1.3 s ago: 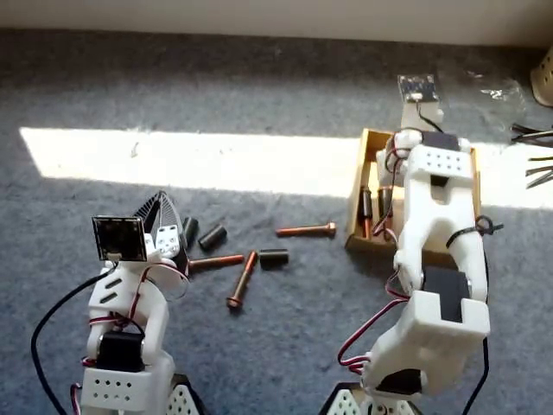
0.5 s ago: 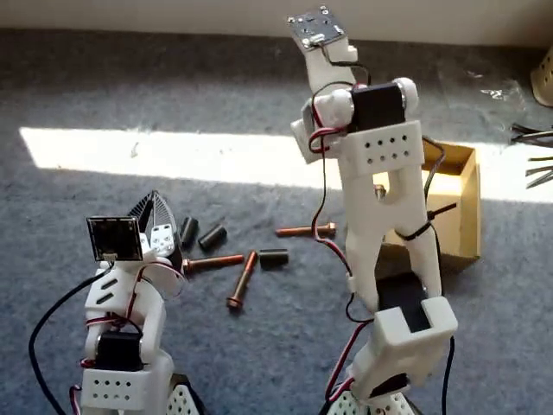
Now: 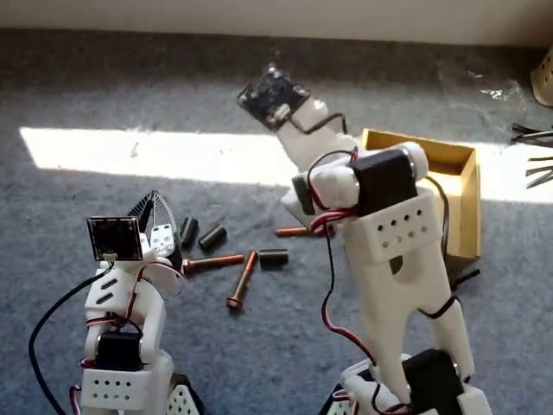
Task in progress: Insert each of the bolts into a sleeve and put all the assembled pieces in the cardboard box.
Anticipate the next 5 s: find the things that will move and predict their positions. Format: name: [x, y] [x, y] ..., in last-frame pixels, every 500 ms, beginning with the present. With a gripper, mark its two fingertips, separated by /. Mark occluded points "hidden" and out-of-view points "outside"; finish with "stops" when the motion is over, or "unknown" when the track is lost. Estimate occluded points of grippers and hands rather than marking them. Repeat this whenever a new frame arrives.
left gripper: [152, 192]/[156, 192] [145, 190]/[150, 190] [138, 188]/[143, 188] [133, 187]/[137, 187] [128, 187]/[133, 187] [123, 187]/[127, 187] [119, 188]/[124, 188] stops
right gripper: [323, 213]/[340, 199] [310, 234]/[322, 218] [297, 256]/[305, 237] [285, 273]/[291, 251] [282, 272]/[287, 250] [280, 272]/[282, 248] [277, 270]/[279, 246] [274, 268]/[275, 244] [272, 268]/[272, 245] stops

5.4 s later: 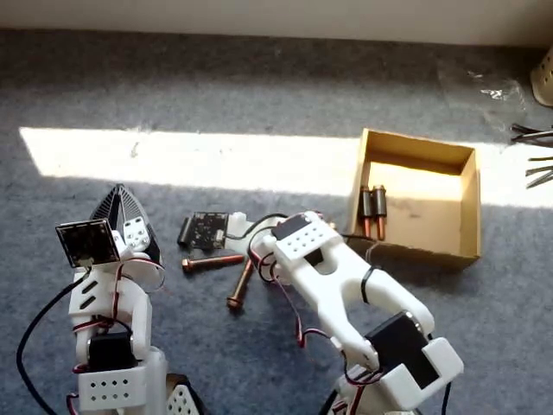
left gripper: [118, 185]/[122, 185] [118, 185]/[122, 185] [140, 191]/[145, 192] [171, 200]/[175, 201] [175, 199]/[180, 201] [179, 218]/[184, 220] [184, 238]/[188, 248] [190, 248]/[192, 267] [193, 251]/[195, 274] [193, 254]/[194, 274] [192, 256]/[193, 271]
right gripper: [272, 259]/[275, 243] [280, 255]/[288, 241] [305, 251]/[318, 241] [333, 250]/[349, 244] [328, 255]/[345, 249] [321, 259]/[338, 252] stops

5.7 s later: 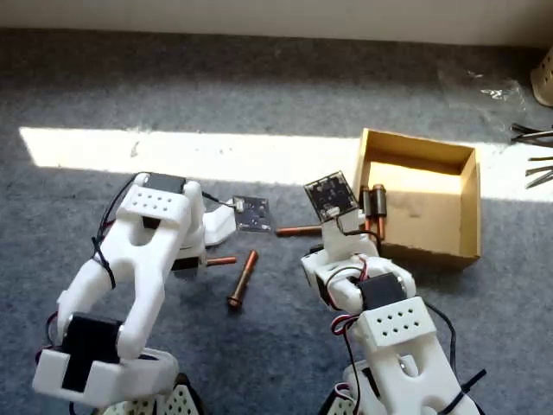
copper bolt: [206, 263] hidden [245, 203] [245, 201] [246, 198] [247, 199] [245, 204] stops
left gripper: [189, 259]/[190, 268] [195, 236]/[194, 245] [216, 209]/[215, 218] [229, 195]/[228, 204] [230, 193]/[230, 201] [231, 193]/[230, 202] [229, 192]/[226, 205] [223, 179]/[222, 196] [209, 158]/[223, 169] [204, 159]/[224, 161] [208, 175]/[227, 173]

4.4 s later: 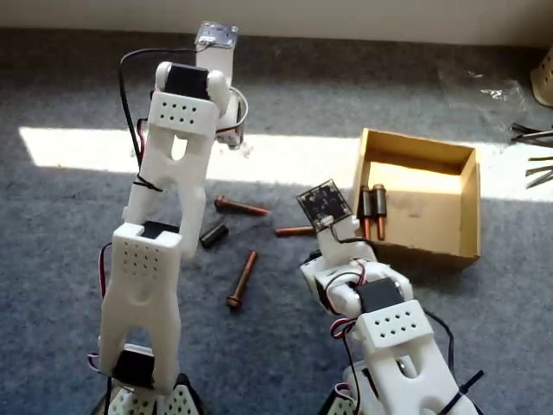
copper bolt: [242, 207] [242, 207] [242, 207] [242, 207] [242, 207] [242, 207] [241, 209] [240, 214] [235, 221] [227, 223] [222, 221]
left gripper: [203, 156]/[224, 159] [207, 171]/[226, 171] [211, 187]/[229, 182] [215, 203]/[232, 194] [216, 207]/[232, 197] [218, 212]/[232, 201] [220, 212]/[231, 202] [221, 213]/[229, 205] [221, 213]/[229, 207] [220, 210]/[229, 209] [220, 207]/[230, 209]

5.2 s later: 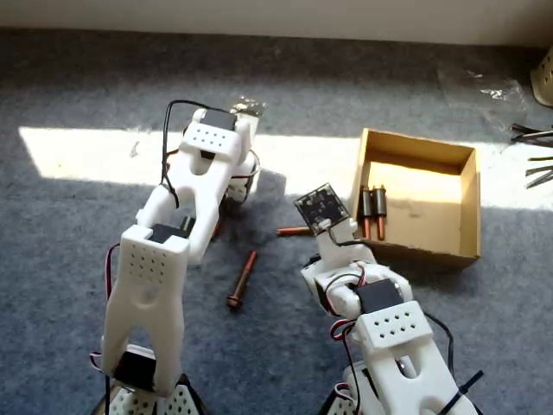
black sleeve: hidden hidden hidden hidden hidden hidden hidden [307, 266] [293, 265] [274, 250] [268, 226]
copper bolt: [220, 220] [221, 218] [221, 213] [222, 216] [222, 216] [224, 183] [225, 163] hidden hidden hidden [173, 128]
left gripper: [220, 206]/[230, 209] [219, 203]/[230, 206] [218, 197]/[230, 201] [223, 198]/[232, 201] [223, 198]/[232, 201] [225, 167]/[234, 171] [218, 138]/[228, 143] [197, 117]/[208, 123] [173, 108]/[184, 116] [163, 118]/[176, 125] [167, 126]/[179, 130]
right gripper: [314, 264]/[330, 255] [314, 264]/[330, 255] [314, 264]/[330, 255] [314, 264]/[330, 255] [314, 264]/[330, 255] [314, 264]/[330, 255] [310, 266]/[325, 257] [299, 270]/[314, 260] [284, 268]/[299, 258] [264, 254]/[279, 242] [257, 227]/[274, 217]

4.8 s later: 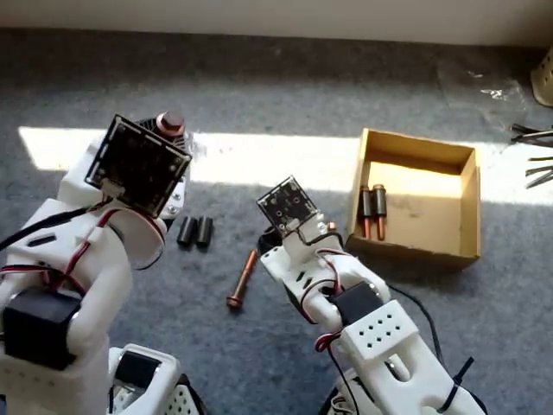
black sleeve: [272, 239] [263, 207] [268, 215] [266, 228] [266, 228] [266, 227] [265, 227] [265, 227] [266, 227] hidden hidden
copper bolt: [171, 129] [175, 126] [154, 125] [223, 149] [243, 166] [245, 173] [245, 175] [247, 177] [255, 184] [263, 196] [264, 202]
left gripper: [165, 126]/[177, 132] [169, 124]/[181, 127] [148, 122]/[161, 120] [219, 144]/[231, 148] [237, 163]/[250, 169] [238, 171]/[252, 176] [239, 173]/[252, 178] [241, 176]/[254, 181] [248, 182]/[261, 188] [257, 195]/[269, 201] [256, 199]/[273, 206]
right gripper: [262, 241]/[277, 230] [250, 206]/[270, 197] [256, 212]/[275, 204] [254, 226]/[273, 215] [254, 229]/[272, 214] [255, 231]/[273, 214] [254, 231]/[271, 214] [254, 231]/[271, 214] [255, 231]/[272, 214] [261, 232]/[279, 217] [264, 231]/[282, 216]

